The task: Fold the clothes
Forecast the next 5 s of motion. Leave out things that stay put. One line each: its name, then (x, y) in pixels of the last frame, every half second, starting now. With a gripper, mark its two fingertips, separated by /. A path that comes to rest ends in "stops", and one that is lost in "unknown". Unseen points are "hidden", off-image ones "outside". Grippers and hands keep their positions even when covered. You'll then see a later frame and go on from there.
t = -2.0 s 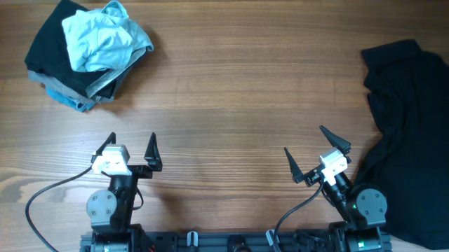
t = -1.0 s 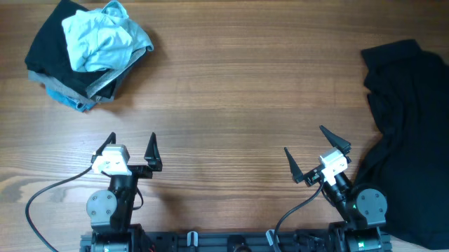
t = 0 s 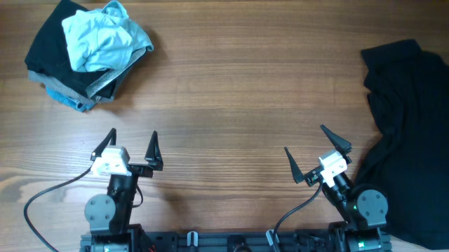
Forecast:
black t-shirt: (415, 146) (415, 146) (415, 146) (414, 146) (353, 128) (292, 119) (272, 115) (280, 110) (286, 106) (285, 106) (281, 105)
robot's left gripper: (115, 128)/(153, 131) (94, 111)/(135, 106) (106, 96)/(144, 90) (106, 96)/(145, 90) (104, 90)/(143, 84) (72, 86)/(119, 78) (99, 80)/(139, 74) (100, 79)/(140, 73) (127, 80)/(150, 77) (187, 105)/(207, 108) (165, 95)/(165, 95)
robot's right gripper: (286, 148)/(320, 126) (291, 113)/(325, 98) (353, 67)/(381, 79) (362, 93)/(379, 102) (308, 61)/(309, 61) (175, 126)/(198, 108) (373, 111)/(392, 131) (403, 95)/(403, 96) (380, 53)/(396, 68) (337, 99)/(360, 113) (346, 145)/(365, 162)

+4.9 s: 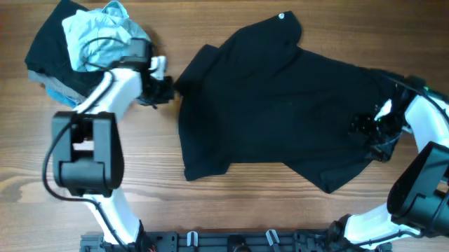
black t-shirt: (281, 106) (281, 101) (281, 97) (281, 93) (280, 94) (279, 95) (278, 95) (277, 95) (270, 98) (235, 113) (217, 121)
robot's left gripper: (172, 98)/(172, 98) (180, 98)/(198, 98) (183, 102)/(194, 103) (194, 131)/(210, 132) (171, 143)/(171, 143) (193, 138)/(211, 138) (203, 149)/(203, 149) (177, 131)/(197, 130) (199, 134)/(211, 135) (128, 152)/(128, 152) (138, 146)/(149, 142)
robot's right gripper: (342, 136)/(365, 154) (353, 170)/(353, 171) (399, 134)/(406, 143) (383, 120)/(404, 148) (367, 116)/(390, 141) (354, 129)/(368, 147) (354, 126)/(369, 146) (353, 133)/(371, 155) (353, 132)/(371, 155) (352, 138)/(371, 161) (329, 111)/(330, 112)

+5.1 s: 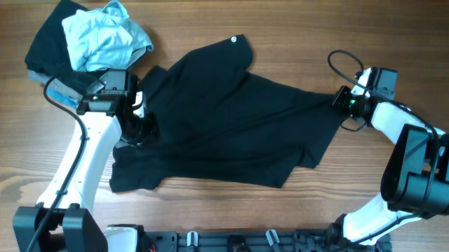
black t-shirt: (219, 121) (221, 121) (238, 114) (266, 102) (282, 95) (282, 96) (283, 97) (283, 97) (283, 97) (283, 97) (289, 103)
robot's left gripper: (144, 141)/(155, 138) (162, 121)/(179, 119) (162, 121)/(180, 119) (166, 92)/(186, 91) (207, 119)/(218, 121) (203, 127)/(213, 129) (200, 130)/(211, 132) (199, 130)/(210, 132) (199, 130)/(210, 132) (199, 132)/(209, 134) (197, 134)/(208, 136)
robot's right gripper: (333, 101)/(333, 101) (374, 62)/(397, 75) (335, 89)/(335, 89) (371, 55)/(396, 75) (350, 142)/(362, 151) (386, 159)/(390, 164) (356, 125)/(359, 127) (379, 126)/(381, 128) (412, 164)/(414, 166) (358, 130)/(361, 132) (412, 152)/(418, 159)

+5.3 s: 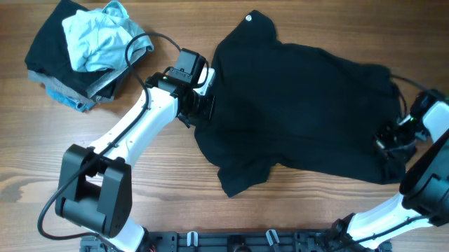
black t-shirt: (293, 107) (293, 107) (255, 102) (248, 102) (248, 101) stops
robot's left gripper: (201, 109)/(212, 111) (214, 90)/(216, 91) (170, 72)/(172, 72) (190, 91)/(198, 92) (201, 111)/(212, 113) (200, 111)/(213, 113) (132, 114)/(148, 110) (132, 130)/(153, 123) (152, 161)/(169, 153) (167, 167)/(182, 160) (181, 170)/(181, 170)
robot's right gripper: (374, 155)/(374, 155) (403, 122)/(406, 127) (355, 102)/(368, 110) (350, 68)/(365, 75) (334, 58)/(347, 62) (378, 30)/(391, 41) (399, 75)/(417, 102) (346, 161)/(355, 171) (353, 161)/(354, 161) (346, 156)/(367, 177) (347, 173)/(347, 174)

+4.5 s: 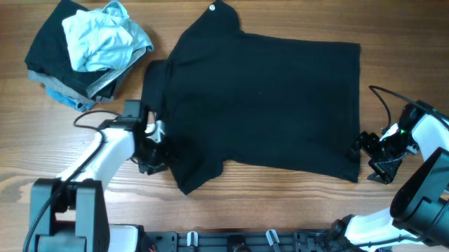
black t-shirt: (251, 99) (251, 99) (253, 89) (254, 85) (255, 80) (255, 77) (255, 76) (255, 79) (257, 89) (258, 98) (257, 99)
robot's left gripper: (167, 167)/(182, 160) (181, 170)/(181, 170) (170, 133)/(170, 133) (178, 91)/(178, 91) (164, 122)/(164, 122) (167, 92)/(167, 92) (159, 106)/(182, 101) (166, 114)/(169, 114) (156, 143)/(177, 139) (169, 132)/(179, 131) (177, 139)/(178, 139)
robot's right gripper: (346, 156)/(367, 177) (347, 173)/(347, 174) (359, 148)/(359, 148) (368, 119)/(369, 120) (360, 146)/(361, 147) (358, 110)/(359, 111) (345, 109)/(364, 129) (337, 114)/(348, 124) (349, 129)/(365, 148) (347, 135)/(363, 154) (347, 135)/(362, 154)

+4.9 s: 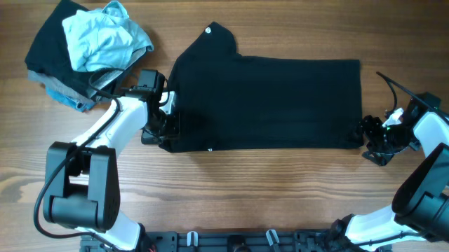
robot's left gripper: (171, 135)/(181, 134) (183, 112)/(183, 112) (183, 113)/(183, 113) (183, 115)/(183, 115) (183, 115)/(183, 115) (183, 115)/(183, 115) (183, 115)/(183, 115) (183, 115)/(183, 115) (181, 99)/(186, 98) (192, 130)/(192, 130) (209, 106)/(210, 106)
robot's right gripper: (347, 135)/(363, 154) (341, 137)/(351, 148) (334, 130)/(341, 137) (333, 131)/(343, 140) (338, 138)/(338, 138) (330, 128)/(340, 136) (322, 135)/(331, 142) (328, 133)/(328, 133) (331, 113)/(331, 113) (327, 99)/(334, 104) (325, 103)/(330, 107)

